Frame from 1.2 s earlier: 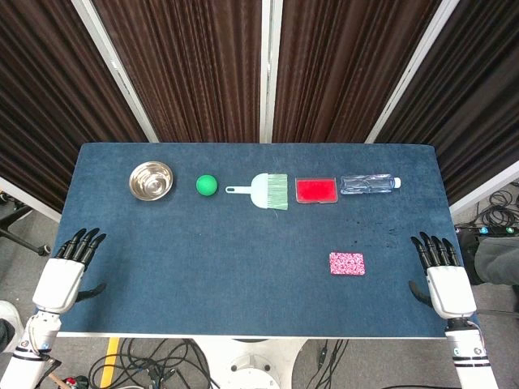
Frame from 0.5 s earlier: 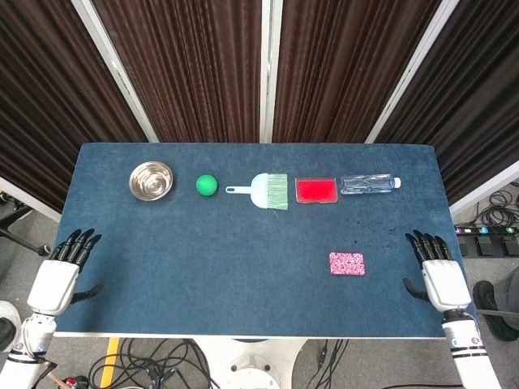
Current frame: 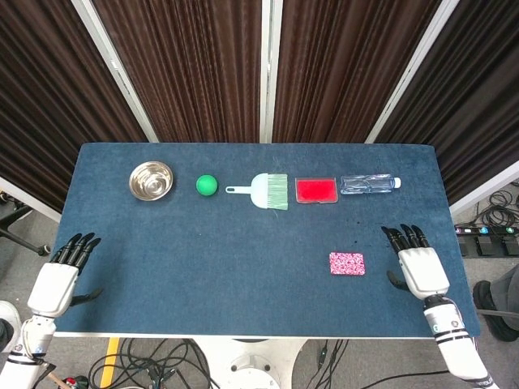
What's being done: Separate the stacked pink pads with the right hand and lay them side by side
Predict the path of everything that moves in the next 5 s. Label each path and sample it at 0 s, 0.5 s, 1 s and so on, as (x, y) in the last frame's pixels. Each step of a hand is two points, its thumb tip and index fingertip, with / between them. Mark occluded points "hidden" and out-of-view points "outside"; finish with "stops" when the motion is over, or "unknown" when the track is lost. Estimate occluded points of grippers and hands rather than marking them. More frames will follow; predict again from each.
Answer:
pink patterned pad: (346, 263) (346, 263) (346, 263) (346, 263) (346, 263) (346, 263) (346, 263) (347, 263) (346, 255) (344, 239) (341, 233)
left robot hand: (102, 289)/(101, 238) (99, 289)/(96, 238) (95, 288)/(92, 237) (93, 288)/(90, 237) (92, 289)/(87, 237) (90, 289)/(85, 238) (89, 289)/(84, 238) (89, 289)/(84, 238) (89, 289)/(84, 239) (88, 290)/(83, 239) (85, 291)/(80, 241)
right robot hand: (388, 271)/(382, 227) (373, 272)/(363, 231) (360, 274)/(350, 240) (353, 274)/(342, 245) (350, 275)/(339, 247) (348, 275)/(338, 248) (348, 275)/(338, 249) (348, 274)/(339, 249) (348, 267)/(339, 241) (345, 251)/(337, 225) (342, 244)/(333, 218)

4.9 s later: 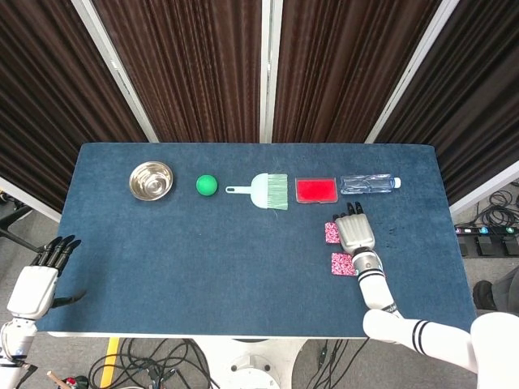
pink patterned pad: (348, 264) (348, 264) (348, 264) (348, 264) (348, 264) (348, 264) (348, 264) (348, 264) (342, 260) (328, 258) (311, 259)
right robot hand: (343, 244)/(334, 219) (341, 244)/(331, 214) (344, 251)/(333, 215) (355, 274)/(342, 238) (352, 277)/(337, 245) (348, 276)/(336, 248) (347, 276)/(337, 249) (347, 275)/(337, 249) (342, 271)/(330, 244) (329, 270)/(316, 243) (311, 271)/(298, 244)

